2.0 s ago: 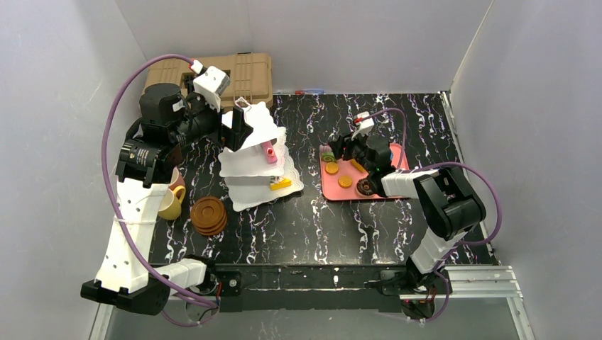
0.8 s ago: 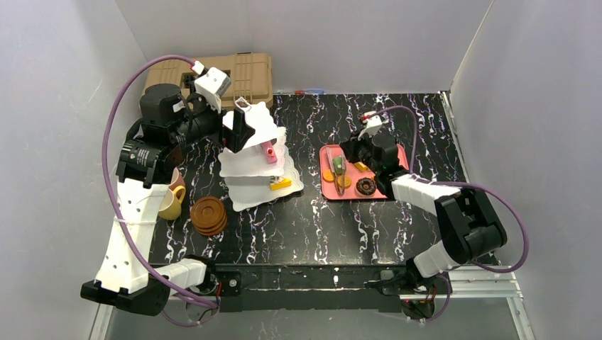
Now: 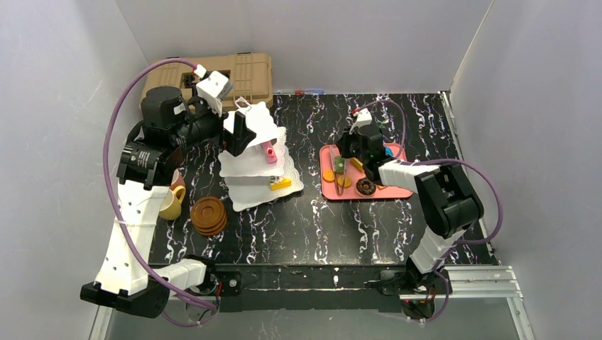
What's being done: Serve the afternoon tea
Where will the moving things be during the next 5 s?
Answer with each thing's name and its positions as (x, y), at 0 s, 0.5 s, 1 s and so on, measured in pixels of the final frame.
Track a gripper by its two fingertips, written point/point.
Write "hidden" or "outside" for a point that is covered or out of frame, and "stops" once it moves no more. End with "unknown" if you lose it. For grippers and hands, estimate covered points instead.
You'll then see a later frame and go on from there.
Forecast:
pink-tipped tongs: (339, 172) (338, 171) (337, 170) (333, 156) (327, 160) (317, 175) (308, 191) (312, 189) (315, 187) (313, 184) (310, 180)
robot's left gripper: (229, 115)/(256, 133) (229, 116)/(256, 134) (229, 116)/(256, 135) (244, 133)/(262, 161) (284, 162)/(273, 191) (307, 170)/(294, 180) (299, 172)/(297, 174) (308, 159)/(307, 160) (309, 154)/(308, 155) (297, 156)/(296, 157) (289, 163)/(290, 166)
robot's right gripper: (337, 142)/(338, 142) (335, 146)/(350, 146) (339, 151)/(344, 152) (339, 140)/(339, 140) (327, 140)/(327, 140) (300, 174)/(300, 174) (291, 178)/(291, 178) (290, 182)/(290, 182) (292, 187)/(292, 187) (291, 155)/(300, 158) (333, 155)/(335, 132)

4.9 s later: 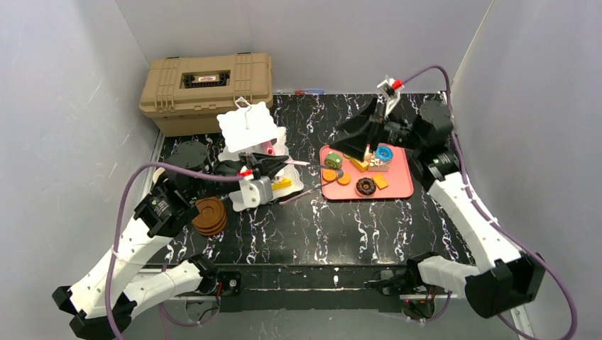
pink-tipped tongs: (310, 180) (310, 177) (309, 174) (309, 171) (307, 169) (305, 165) (303, 160) (309, 153) (329, 148) (336, 148) (338, 149)
robot's left gripper: (290, 159)/(290, 161) (292, 171)/(292, 173) (293, 168)/(293, 170) (293, 166)/(293, 168) (292, 164)/(293, 167) (290, 160)/(291, 162) (288, 152)/(291, 165) (265, 127)/(281, 162) (257, 127)/(278, 156) (251, 119)/(274, 147) (250, 117)/(272, 146)
robot's right gripper: (329, 143)/(335, 127) (327, 187)/(316, 153) (312, 188)/(298, 157) (301, 187)/(290, 161) (297, 182)/(287, 159) (294, 179)/(287, 157) (291, 173)/(287, 160) (298, 157)/(301, 147) (317, 149)/(327, 141) (324, 146)/(335, 139) (327, 143)/(338, 135)

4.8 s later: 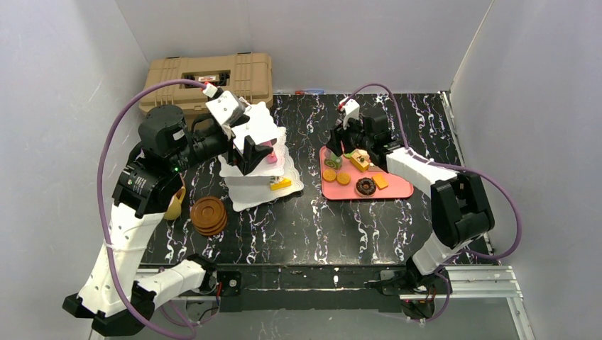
pink-tipped tongs: (338, 148) (338, 149) (338, 150) (325, 155) (305, 163) (283, 165) (272, 156) (267, 157) (268, 161) (307, 159) (352, 159)
green roll cake: (333, 161) (333, 161) (333, 161) (318, 165) (294, 171) (272, 171) (261, 158) (257, 157) hidden hidden (261, 159)
robot's left gripper: (250, 118)/(273, 147) (249, 117)/(272, 145) (248, 116)/(271, 144) (246, 115)/(270, 143) (242, 114)/(267, 140) (225, 109)/(253, 126) stops
robot's right gripper: (326, 144)/(337, 136) (326, 148)/(336, 140) (326, 150)/(336, 142) (331, 146)/(334, 144) (310, 142)/(313, 139) (269, 162)/(271, 158) (260, 147)/(263, 144) (254, 152)/(261, 144) (252, 153)/(263, 142) (274, 149)/(286, 138) (343, 154)/(357, 150)

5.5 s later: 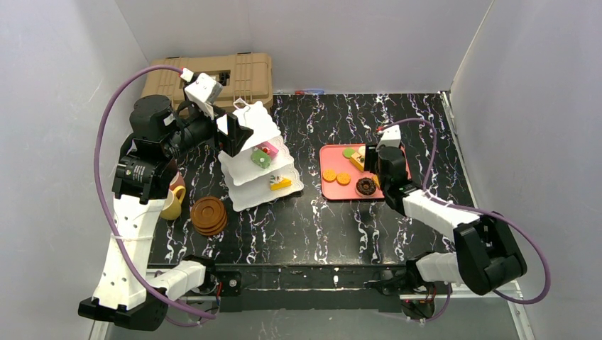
pink-tipped tongs: (373, 158) (379, 158) (379, 158) (383, 157) (382, 155) (382, 157) (380, 156) (374, 153) (343, 146) (311, 138) (298, 139)
brown layered cake slice: hidden (378, 166) (376, 167) (376, 168) (377, 168) (377, 168) (376, 165) (369, 161) (335, 156) (301, 151) (288, 160)
robot's right gripper: (369, 153)/(385, 152) (376, 147)/(392, 147) (370, 149)/(384, 149) (377, 146)/(379, 146) (373, 144)/(386, 144) (373, 150)/(387, 149) (376, 150)/(381, 150) (367, 141)/(373, 140) (312, 135)/(317, 134) (297, 139)/(302, 139) (287, 140)/(291, 141)

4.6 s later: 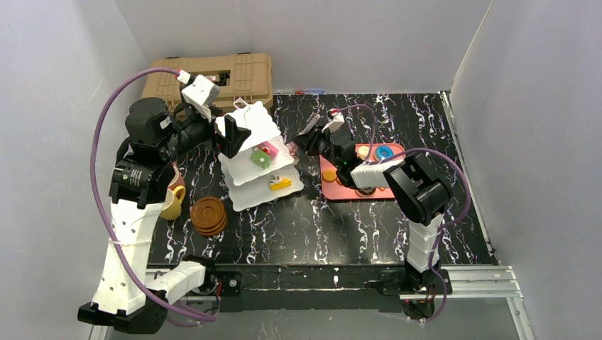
pink-tipped tongs: (303, 136) (297, 140) (296, 143) (300, 143) (325, 145) (357, 151) (361, 154) (358, 157) (357, 158) (334, 170) (303, 185)
yellow cake slice: hidden (354, 162) (354, 162) (354, 162) hidden (354, 162) (354, 162) (353, 162) (349, 162) (324, 175) (292, 189)
brown layered cake slice: (292, 149) (286, 164) (283, 169) (279, 171) stops
robot's right gripper: (295, 137)/(299, 137) (285, 143)/(290, 144) (282, 146)/(293, 146) (291, 138)/(301, 138) (313, 132)/(325, 130) (353, 143)/(366, 140) (354, 147)/(368, 143) (351, 151)/(363, 146) (352, 150)/(353, 150) (333, 152)/(336, 150) (294, 182)/(297, 180)

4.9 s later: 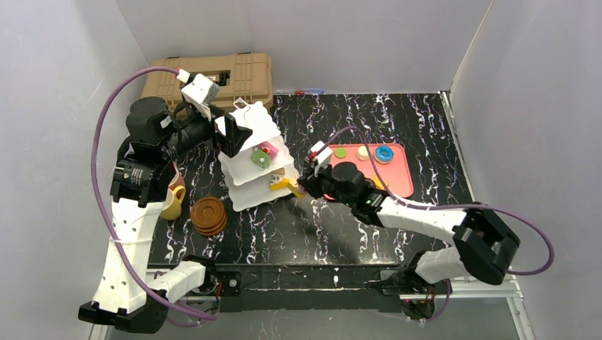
pink-tipped tongs: (307, 184) (280, 188) (273, 188) (270, 189) (278, 187) (329, 164) (368, 147) stops
yellow cake slice: (295, 189) (268, 192) (262, 190) stops
robot's right gripper: (299, 178)/(301, 176) (270, 182)/(272, 179) (263, 181)/(266, 178) (261, 184)/(270, 177) (264, 179)/(271, 174) (315, 157)/(322, 154) (373, 137)/(380, 138) (367, 131)/(377, 131) (365, 129)/(377, 129) (362, 135)/(376, 135) (362, 137)/(373, 137)

